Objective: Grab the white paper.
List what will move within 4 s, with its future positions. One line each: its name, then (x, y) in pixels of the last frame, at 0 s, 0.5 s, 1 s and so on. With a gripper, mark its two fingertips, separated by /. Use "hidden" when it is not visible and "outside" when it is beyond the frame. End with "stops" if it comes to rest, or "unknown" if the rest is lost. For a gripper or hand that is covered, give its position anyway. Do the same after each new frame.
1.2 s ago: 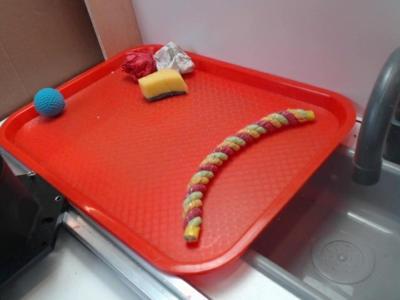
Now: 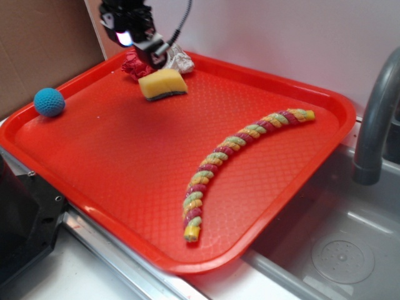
crumpled white paper: (174, 60) (174, 60) (174, 61) (174, 64) (173, 64) (173, 64) (173, 64) (166, 73) (135, 75)
yellow sponge: (163, 85) (163, 85) (163, 85) (163, 85) (163, 85) (163, 85) (163, 85) (149, 97) (135, 115)
robot's right gripper: (120, 47)/(147, 63) (162, 51)/(188, 64) (173, 59)/(198, 73) (170, 65)/(193, 80) (168, 65)/(189, 78) (174, 69)/(184, 75) (175, 70)/(182, 75) (174, 72)/(181, 76) (132, 58)/(140, 62)

